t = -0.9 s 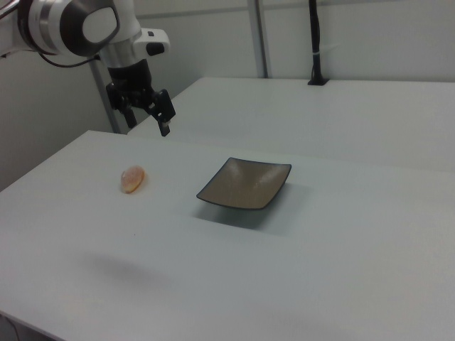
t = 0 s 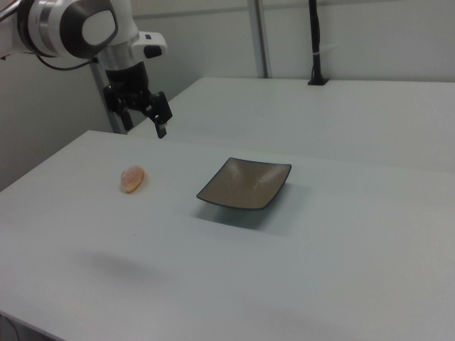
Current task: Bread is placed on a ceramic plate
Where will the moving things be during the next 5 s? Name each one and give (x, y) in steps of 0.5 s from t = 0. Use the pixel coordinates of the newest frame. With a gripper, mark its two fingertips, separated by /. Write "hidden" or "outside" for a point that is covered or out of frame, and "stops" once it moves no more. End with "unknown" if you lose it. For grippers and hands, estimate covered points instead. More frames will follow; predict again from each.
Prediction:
small oval bread roll: (132, 179) (132, 179) (132, 179) (132, 179) (132, 179) (132, 179) (132, 179) (132, 176) (133, 169) (136, 144) (157, 134)
gripper: (162, 136)/(132, 129) (157, 138)/(127, 133) (129, 126)/(101, 121) (133, 137)/(107, 134) (136, 159)/(110, 158) (139, 173)/(114, 174) (140, 174)/(116, 175) (142, 179)/(123, 180) (138, 175)/(131, 176) (141, 144)/(134, 143) (149, 132)/(141, 131)

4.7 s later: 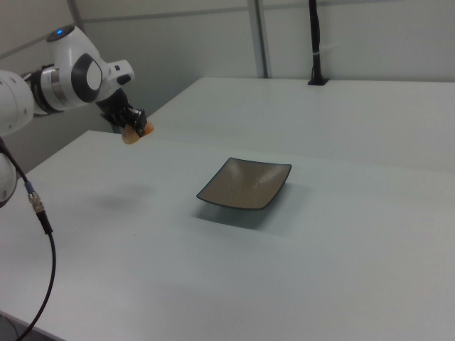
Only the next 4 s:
small oval bread roll: (137, 131) (172, 135) (207, 139) (227, 151) (234, 169) (240, 185) stops
gripper: (143, 135)/(136, 134) (162, 131)/(153, 130) (210, 141)/(200, 141) (248, 157)/(238, 156) (251, 179)/(241, 178) (256, 184)/(228, 182) (241, 142)/(210, 138) (193, 122)/(163, 110) (173, 133)/(143, 124)

